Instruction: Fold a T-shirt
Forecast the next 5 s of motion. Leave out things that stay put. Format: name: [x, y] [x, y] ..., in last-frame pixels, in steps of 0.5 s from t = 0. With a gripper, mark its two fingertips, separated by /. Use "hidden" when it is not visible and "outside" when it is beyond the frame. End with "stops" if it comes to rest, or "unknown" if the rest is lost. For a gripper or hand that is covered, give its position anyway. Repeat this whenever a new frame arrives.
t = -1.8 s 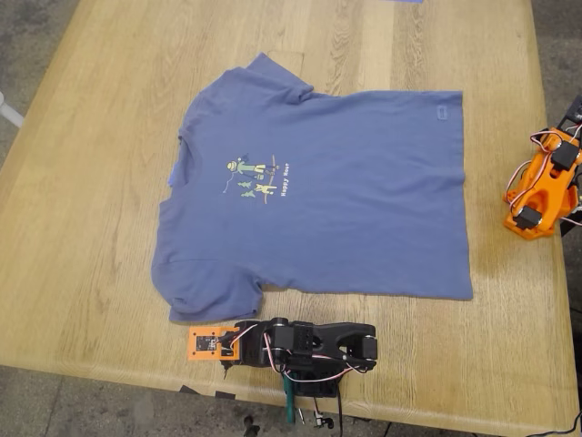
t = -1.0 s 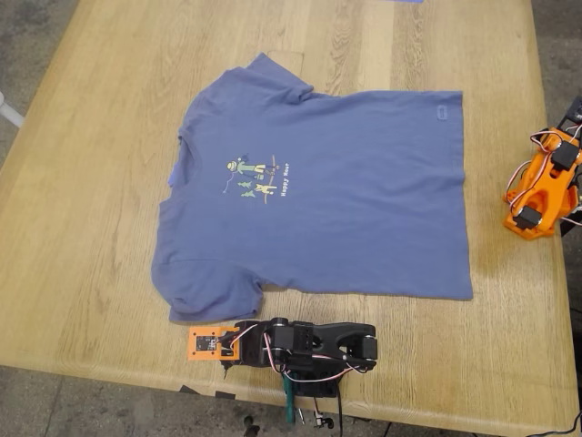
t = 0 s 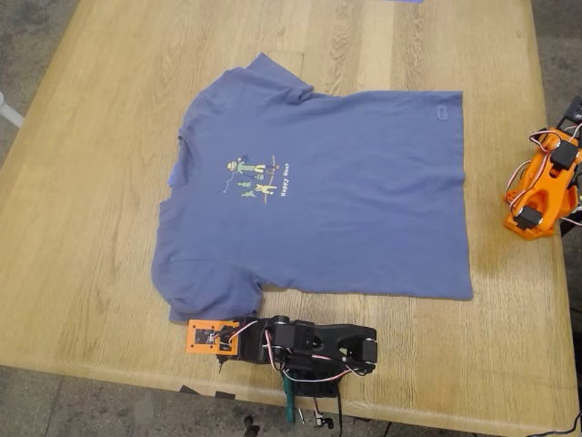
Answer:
left gripper: [221, 362]/[222, 356] [206, 314]/[211, 307] [192, 266]/[199, 257] [179, 232]/[191, 221] [174, 222]/[189, 209] [175, 217]/[189, 206] [175, 219]/[181, 212] [160, 230]/[173, 215] [145, 240]/[165, 217] [146, 232]/[171, 211] [156, 235]/[177, 213]
right gripper: [520, 213]/[516, 208] [482, 181]/[480, 175] [443, 149]/[445, 142] [393, 145]/[397, 131] [343, 184]/[347, 160] [328, 213]/[330, 188] [328, 217]/[330, 192] [330, 216]/[332, 192] [332, 216]/[333, 192] [332, 216]/[334, 192] [328, 217]/[330, 194]

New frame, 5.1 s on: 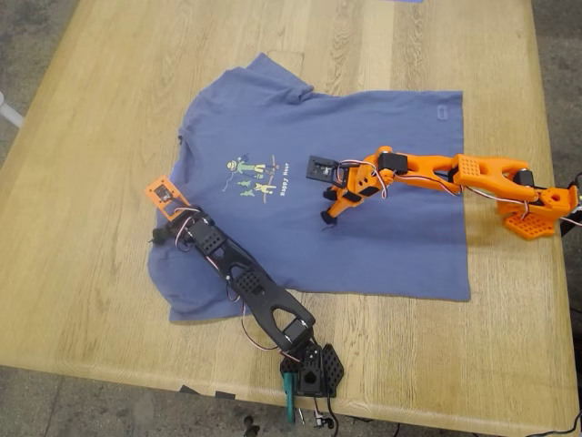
blue T-shirt: [307, 191] [308, 191] [310, 191] [312, 190] [315, 189] [323, 185] [334, 169] [348, 159] [354, 156] stops
left gripper: [157, 237]/[177, 215] [163, 231]/[168, 223] [176, 220]/[181, 215] [191, 207]/[197, 203] [210, 191]/[215, 187] [236, 169]/[242, 167] [304, 154]/[311, 153] [369, 159]/[376, 161] [397, 169]/[404, 173] [415, 184]/[421, 188] [421, 206]/[437, 219]
right gripper: [326, 218]/[328, 194] [323, 222]/[325, 198] [324, 228]/[325, 204] [318, 227]/[319, 203] [315, 224]/[315, 203] [313, 214]/[313, 204] [324, 169]/[325, 162] [340, 139]/[342, 132] [341, 136]/[343, 129] stops

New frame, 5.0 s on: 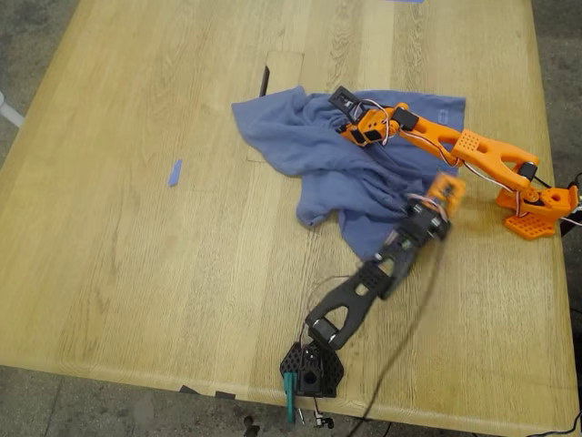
blue T-shirt: [358, 156] [358, 156] [358, 155] [358, 154] [358, 154] [358, 154] [358, 153] [356, 151] [352, 147] [343, 139] [334, 129]
left gripper: [421, 205]/[436, 217] [419, 228]/[450, 246] [399, 198]/[439, 222] [397, 197]/[436, 221] [396, 197]/[433, 221] [394, 197]/[428, 219] [391, 199]/[421, 214] [386, 193]/[405, 203] [373, 178]/[382, 183] [346, 146]/[353, 149] [320, 116]/[327, 117]
right gripper: [340, 132]/[342, 126] [342, 131]/[344, 125] [344, 131]/[346, 125] [344, 131]/[346, 125] [344, 131]/[346, 125] [345, 131]/[347, 124] [347, 130]/[349, 124] [350, 130]/[351, 124] [355, 122]/[356, 116] [358, 102]/[359, 96] [363, 76]/[365, 68]

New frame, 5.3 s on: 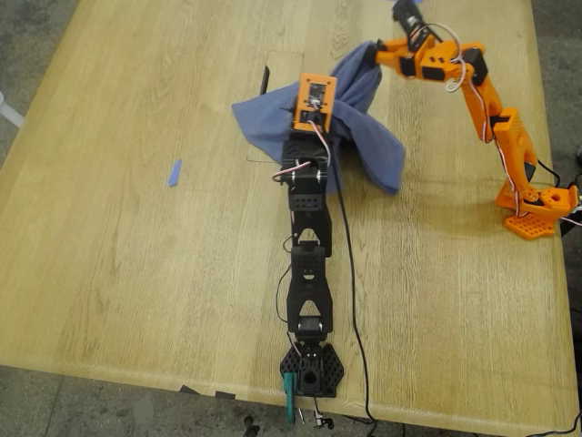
blue T-shirt: [328, 121] [340, 114] [369, 115] [419, 132] [462, 170] [449, 208] [408, 213] [379, 197] [357, 181] [335, 165] [330, 157]
left gripper: [306, 102]/[315, 103] [286, 113]/[296, 113] [307, 109]/[317, 111] [372, 120]/[382, 125] [450, 174]/[458, 182] [443, 181]/[451, 188] [379, 144]/[388, 149] [321, 123]/[330, 124] [284, 116]/[292, 115] [258, 112]/[267, 110] [254, 123]/[263, 122]
right gripper: [369, 56]/[372, 48] [398, 32]/[402, 23] [429, 21]/[434, 11] [480, 34]/[485, 22] [527, 70]/[529, 54] [501, 119]/[500, 103] [439, 137]/[439, 124] [394, 119]/[398, 108] [373, 99]/[377, 90] [346, 82]/[351, 73] [338, 75]/[343, 66]

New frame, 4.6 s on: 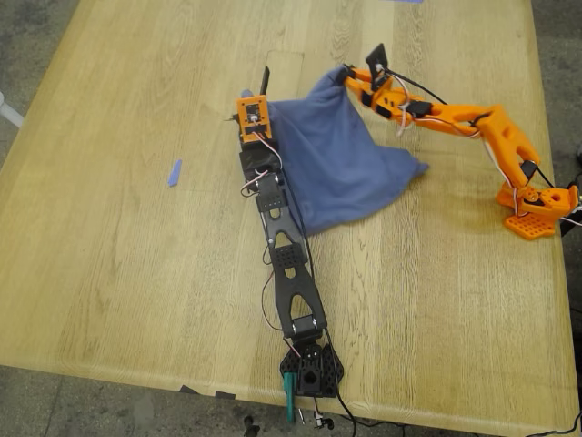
blue T-shirt: [331, 162] [330, 156] [335, 158] [343, 160] [351, 162] [352, 163] [353, 164] [350, 169] [350, 175] [355, 181] [360, 187]
left gripper: [254, 111]/[262, 109] [255, 127]/[263, 125] [263, 138]/[271, 137] [274, 146]/[282, 145] [284, 148]/[292, 147] [283, 157]/[292, 156] [285, 169]/[293, 168] [297, 176]/[305, 176] [311, 188]/[319, 189] [323, 207]/[332, 208] [334, 224]/[342, 226]
right gripper: [340, 78]/[346, 70] [337, 74]/[342, 66] [352, 79]/[355, 71] [369, 86]/[371, 78] [383, 90]/[384, 82] [380, 95]/[381, 88] [381, 108]/[381, 101] [397, 124]/[396, 116] [414, 138]/[414, 131] [426, 151]/[427, 144] [437, 165]/[438, 157]

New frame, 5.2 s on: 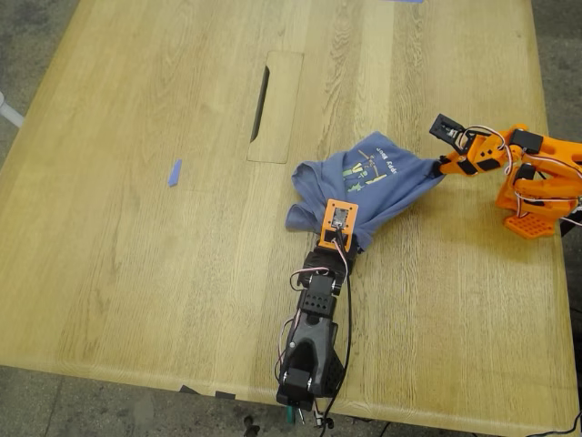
blue T-shirt: [361, 188] [361, 189] [357, 186] [360, 189] [363, 193] [364, 196] [366, 199] [366, 201] [363, 202] stops
left gripper: [334, 229]/[342, 231] [312, 230]/[340, 230] [299, 217]/[340, 227] [320, 227]/[356, 241] [342, 236]/[372, 255] [344, 225]/[372, 242] [334, 200]/[362, 213] [321, 185]/[351, 194] [306, 185]/[336, 191] [290, 186]/[322, 188] [310, 168]/[338, 173]
right gripper: [437, 170]/[439, 162] [436, 171]/[442, 159] [436, 165]/[446, 150] [439, 162]/[449, 147] [442, 159]/[453, 143] [429, 159]/[439, 143] [405, 160]/[412, 143] [393, 156]/[398, 140] [398, 144]/[402, 131] [403, 132]/[406, 121] [394, 130]/[397, 120]

